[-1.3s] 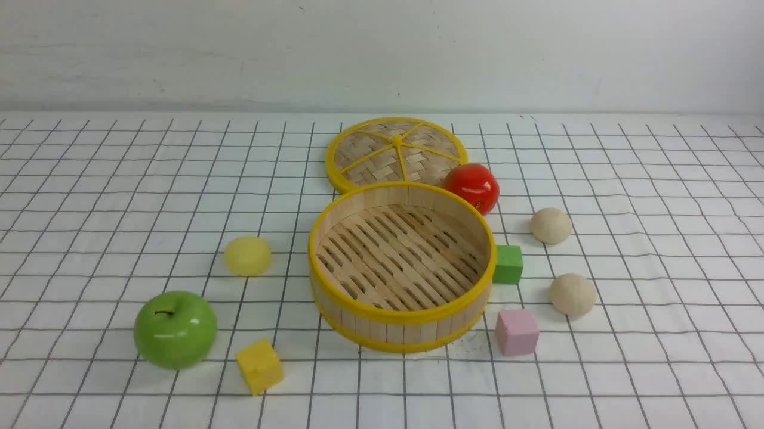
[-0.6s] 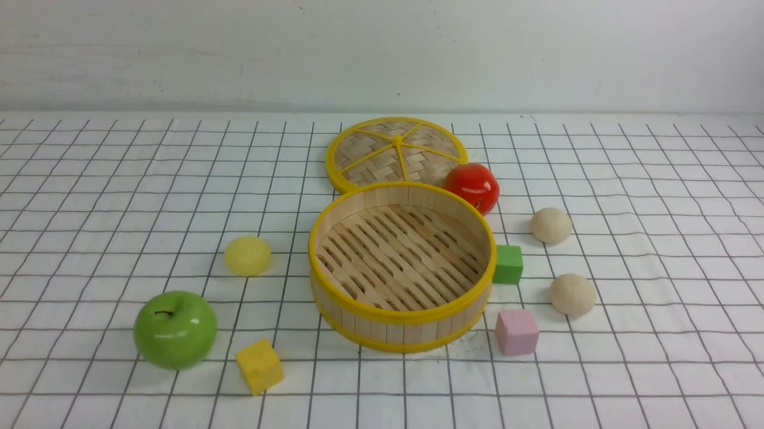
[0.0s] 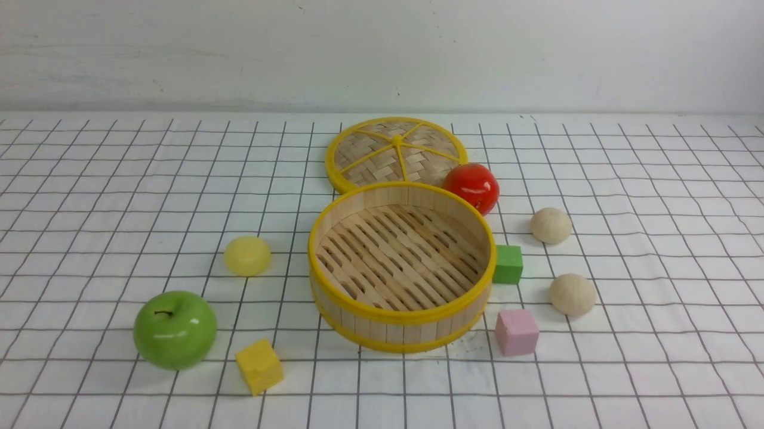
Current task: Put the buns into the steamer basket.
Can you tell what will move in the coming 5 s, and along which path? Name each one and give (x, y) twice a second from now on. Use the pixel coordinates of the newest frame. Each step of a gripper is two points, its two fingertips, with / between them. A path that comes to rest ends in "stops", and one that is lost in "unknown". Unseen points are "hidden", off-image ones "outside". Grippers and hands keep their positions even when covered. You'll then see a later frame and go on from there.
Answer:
yellow bun: (247, 256) (247, 256) (247, 256) (247, 256) (247, 256) (247, 256) (248, 256) (253, 248) (341, 215) (379, 248) (385, 256)
robot's left gripper: outside outside outside (74, 242)/(100, 226) (219, 210)/(243, 205) (249, 227)/(270, 224) (251, 241)/(270, 239) (266, 234)/(266, 234) (334, 167)/(334, 167) (390, 235)/(397, 234) (312, 145)/(361, 143)

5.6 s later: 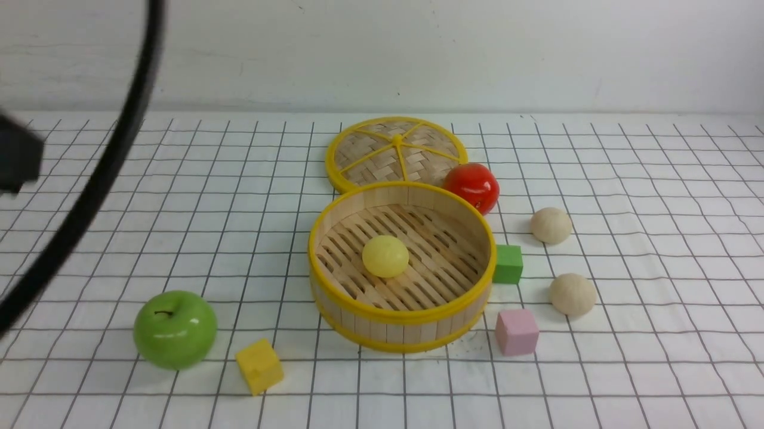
white bun: (572, 294) (572, 294) (572, 294) (572, 294) (572, 294) (572, 294) (572, 294) (572, 294) (572, 294) (572, 294) (558, 284)
robot's left gripper: (21, 113)/(38, 112) (0, 423)/(0, 423) outside outside outside stops
robot's right gripper: outside outside outside outside outside outside outside outside outside (602, 245)/(626, 242) (560, 288)/(582, 284)

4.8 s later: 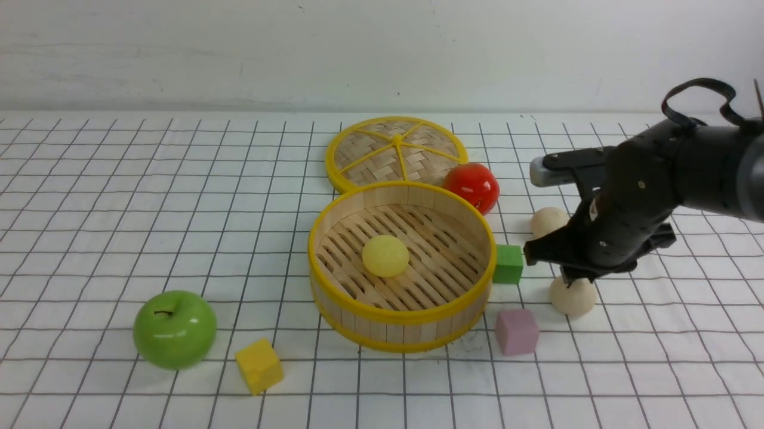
white bun: (572, 294) (532, 262) (492, 230) (450, 257) (443, 275) stops
white bun: (550, 225) (550, 225) (550, 225) (550, 225) (550, 225) (550, 225) (551, 227) (503, 227) (430, 225) (419, 228) (418, 231)
robot's right gripper: (562, 275)/(585, 272) (565, 286)/(572, 285) (534, 194)/(536, 194) (445, 265)/(454, 264) (484, 176)/(525, 171) (553, 191)/(588, 193) (540, 212)/(567, 214) (552, 165)/(554, 165) (425, 197)/(429, 197) (407, 212)/(445, 211) (514, 169)/(524, 168)

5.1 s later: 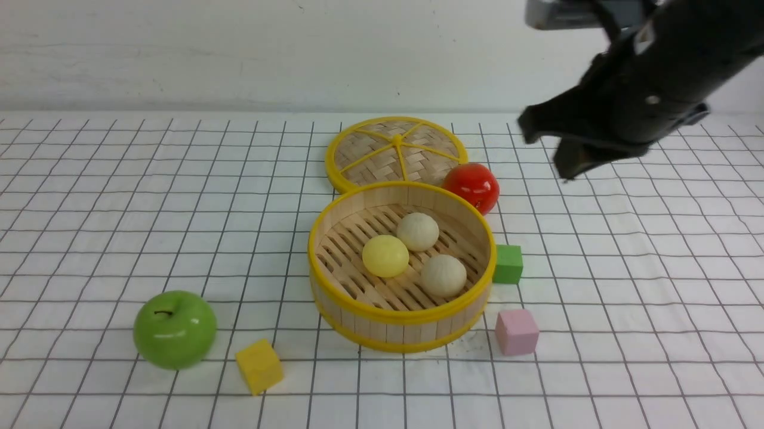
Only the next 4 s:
robot's right gripper: (551, 166)/(554, 166) (657, 128)/(657, 128) outside outside outside outside outside stops

